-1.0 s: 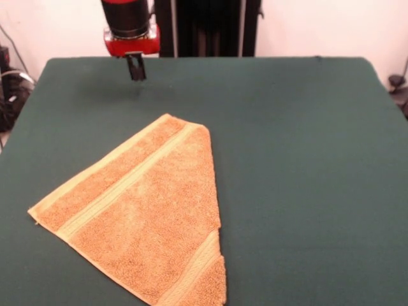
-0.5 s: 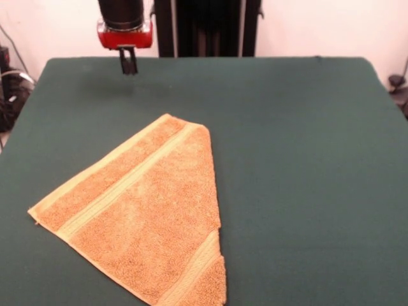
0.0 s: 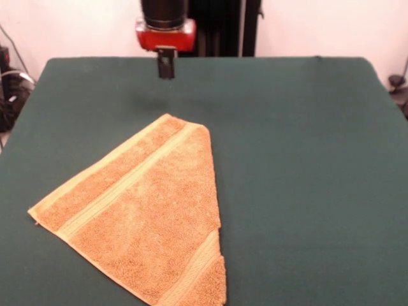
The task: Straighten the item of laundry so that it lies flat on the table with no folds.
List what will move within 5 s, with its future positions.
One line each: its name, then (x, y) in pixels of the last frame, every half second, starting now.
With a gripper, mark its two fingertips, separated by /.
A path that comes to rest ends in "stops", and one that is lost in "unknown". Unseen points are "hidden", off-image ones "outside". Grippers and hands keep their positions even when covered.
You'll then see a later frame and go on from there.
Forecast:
robot gripper: (163, 78)/(171, 78) (195, 110)/(203, 111) (194, 111)/(203, 112) (194, 111)/(202, 112) (194, 111)/(202, 112) (193, 111)/(202, 112) (192, 111)/(202, 112) (189, 110)/(203, 112) (183, 99)/(211, 103) (189, 73)/(220, 78) (193, 63)/(224, 67)

